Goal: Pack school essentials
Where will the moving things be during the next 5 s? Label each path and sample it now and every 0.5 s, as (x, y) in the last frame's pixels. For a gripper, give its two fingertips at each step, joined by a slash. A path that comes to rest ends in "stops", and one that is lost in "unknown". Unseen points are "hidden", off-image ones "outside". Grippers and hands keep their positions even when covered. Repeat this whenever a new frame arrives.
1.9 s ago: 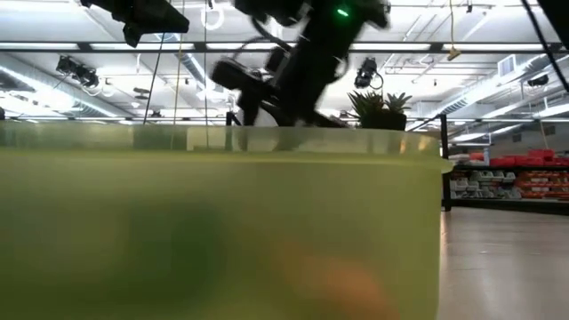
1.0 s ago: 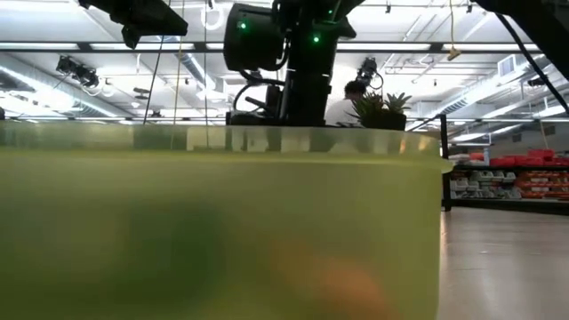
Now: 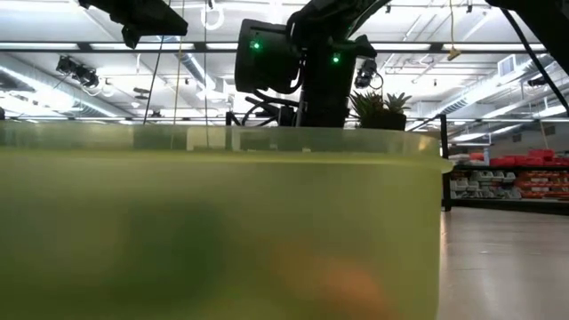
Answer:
robot's left gripper: (187, 32)/(188, 26) (187, 32)/(188, 26) (185, 36)/(186, 30) (185, 36)/(186, 30) (185, 36)/(186, 30) (185, 37)/(186, 30) (179, 38)/(178, 30) (186, 22)/(186, 14) stops
robot's right gripper: (295, 214)/(311, 216) (279, 200)/(288, 200) (213, 107)/(220, 113) (181, 139)/(188, 146) (182, 143)/(200, 158) (206, 105)/(221, 120) (249, 41)/(260, 57) (264, 16)/(273, 31) (334, 15)/(339, 31) (415, 4)/(413, 21) outside/(440, 13)

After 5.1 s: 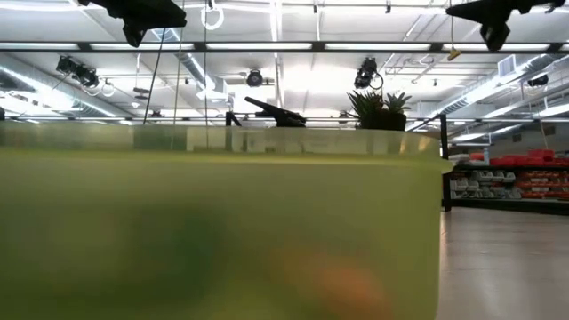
robot's right gripper: outside/(445, 11) (467, 11)/(462, 27) (450, 24)/(446, 35) (439, 50)/(438, 58) (442, 47)/(439, 55) (442, 45)/(440, 53) (440, 63)/(438, 69) (440, 63)/(438, 69) (440, 66)/(438, 71) (440, 66)/(438, 72) (440, 78)/(438, 83)

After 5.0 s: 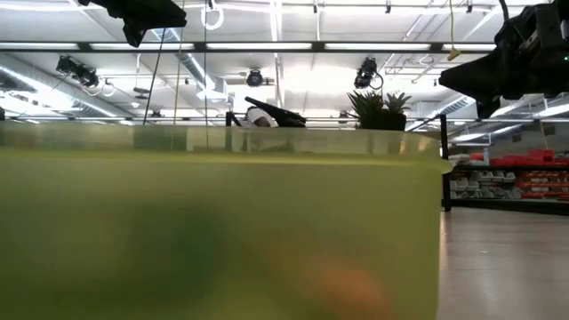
robot's left gripper: (186, 23)/(186, 16) (186, 23)/(186, 16) (186, 23)/(186, 15) (174, 2)/outside (168, 13)/(165, 6) (151, 37)/(145, 29) (139, 27)/(133, 19) stops

